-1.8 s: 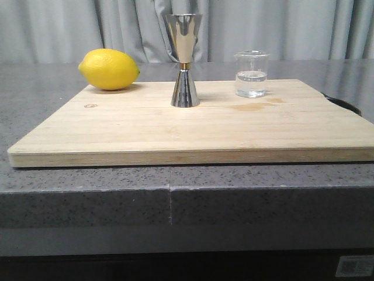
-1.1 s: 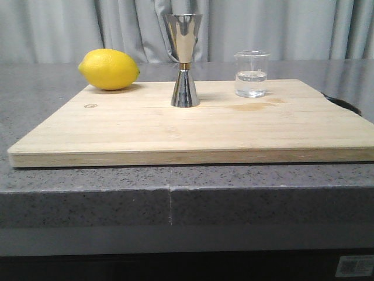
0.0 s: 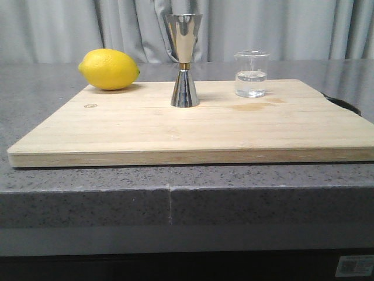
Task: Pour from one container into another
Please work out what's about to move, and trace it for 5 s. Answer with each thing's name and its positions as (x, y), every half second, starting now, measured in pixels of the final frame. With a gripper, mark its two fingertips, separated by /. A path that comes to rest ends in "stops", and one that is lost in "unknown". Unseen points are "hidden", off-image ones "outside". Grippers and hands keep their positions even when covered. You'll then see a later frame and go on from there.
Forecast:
robot's left gripper: outside outside outside outside outside outside outside outside outside (104, 2)/(104, 2) (98, 5)/(98, 5)

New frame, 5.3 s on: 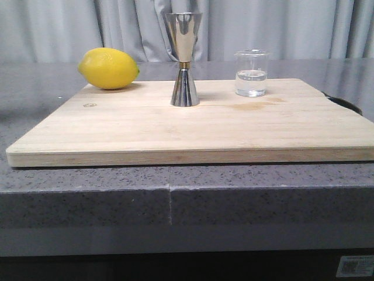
robot's left gripper: outside outside outside (115, 14)/(118, 8) (150, 47)/(153, 45) (162, 54)/(167, 53) (184, 57)/(191, 58) (187, 57)/(194, 59) (196, 74)/(204, 75) stops

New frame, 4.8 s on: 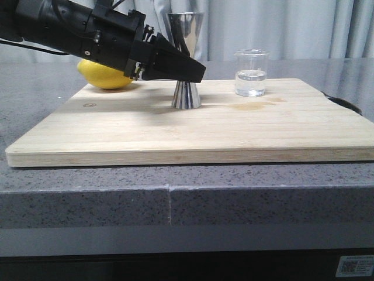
steel jigger: (186, 60) (187, 60) (190, 53) (192, 43) stops
robot's left gripper: (198, 73)/(203, 74) (200, 72)/(202, 73) (204, 64)/(206, 64) (206, 53)/(207, 54) (204, 52)/(205, 52) stops
robot's right gripper: outside outside outside (356, 69)/outside (302, 45)/(342, 34) (287, 50)/(327, 43) (270, 72)/(306, 65) (260, 85)/(293, 78) (250, 86)/(282, 78) (247, 76)/(279, 68) (242, 78)/(272, 70)

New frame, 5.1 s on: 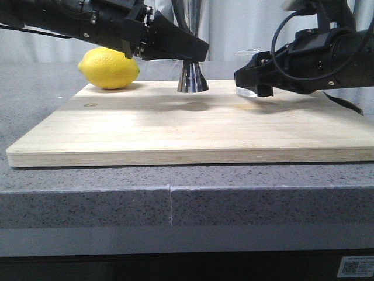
small glass beaker: (251, 73) (251, 73) (252, 73) (252, 73) (252, 73) (254, 73) (254, 73) (254, 73) (257, 70) (264, 49) (271, 28)
robot's right gripper: (240, 78)/(270, 71) (239, 79)/(268, 72) (238, 76)/(265, 69) (238, 77)/(262, 71) (238, 77)/(262, 71) (239, 77)/(261, 72) (239, 78)/(259, 72) (239, 78)/(258, 73) (242, 73)/(262, 68) (249, 51)/(270, 44) (259, 33)/(280, 24)

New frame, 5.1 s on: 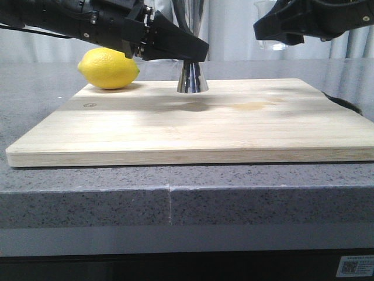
steel jigger: (191, 42) (190, 44) (190, 45) (191, 46) (191, 46) (191, 46) (194, 46) (194, 46) (198, 48) (200, 49) (203, 52)
small glass beaker: (272, 25) (261, 12) (254, 5) (250, 1) (247, 0) (242, 1) (243, 2) (243, 2) (241, 3) (237, 5) (238, 6)
robot's left gripper: (203, 51)/(205, 52) (203, 53)/(204, 53) (203, 55)/(204, 55) (203, 55)/(204, 56) (203, 55)/(204, 56) (203, 55)/(204, 56) (207, 56)/(208, 57) (207, 56)/(208, 57) (214, 57)/(215, 58) (215, 59)/(216, 59) (219, 63)/(220, 63)
robot's right gripper: (260, 30)/(281, 21) (249, 22)/(271, 11) outside outside outside outside outside (229, 0)/outside (228, 3)/outside (222, 8)/outside (224, 10)/outside

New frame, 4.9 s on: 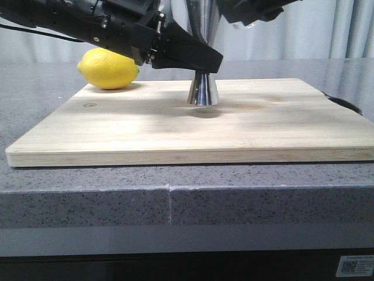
robot's right gripper: (224, 10)/outside (225, 8)/outside (227, 4)/outside (229, 4)/outside (229, 4)/outside (228, 7)/outside (228, 9)/outside (228, 9)/outside (229, 10)/outside (230, 6)/outside (231, 6)/outside

